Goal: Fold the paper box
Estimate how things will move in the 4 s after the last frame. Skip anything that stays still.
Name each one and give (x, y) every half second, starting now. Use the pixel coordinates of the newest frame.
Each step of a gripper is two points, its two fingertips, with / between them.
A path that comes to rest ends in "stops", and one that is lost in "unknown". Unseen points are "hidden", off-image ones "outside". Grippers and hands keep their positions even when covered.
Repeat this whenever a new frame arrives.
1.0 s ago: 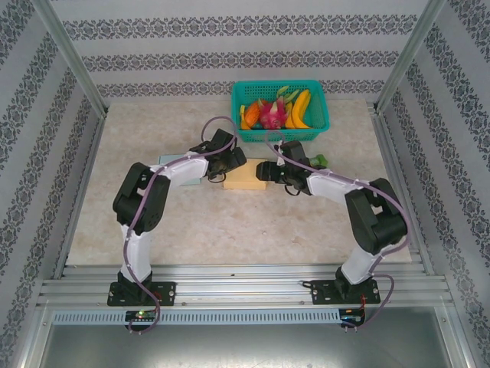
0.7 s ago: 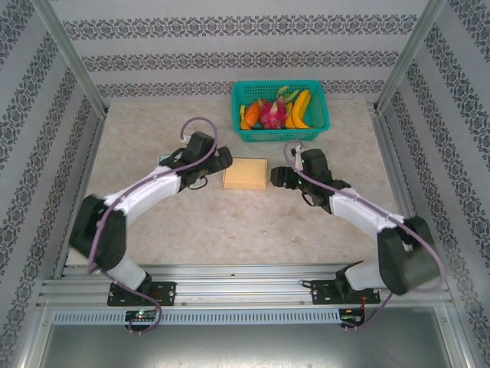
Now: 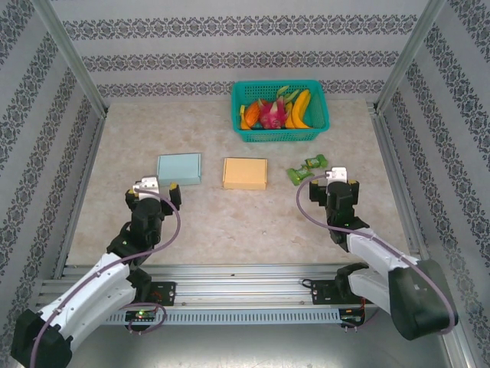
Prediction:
robot's left gripper: (140, 187)/(171, 184) (127, 194)/(155, 187) (129, 185)/(155, 179) (143, 170)/(169, 169) (146, 171)/(171, 171) stops
robot's right gripper: (318, 181)/(346, 182) (322, 175)/(350, 175) (324, 170)/(351, 171) (313, 176)/(339, 174) (316, 163)/(342, 163) stops

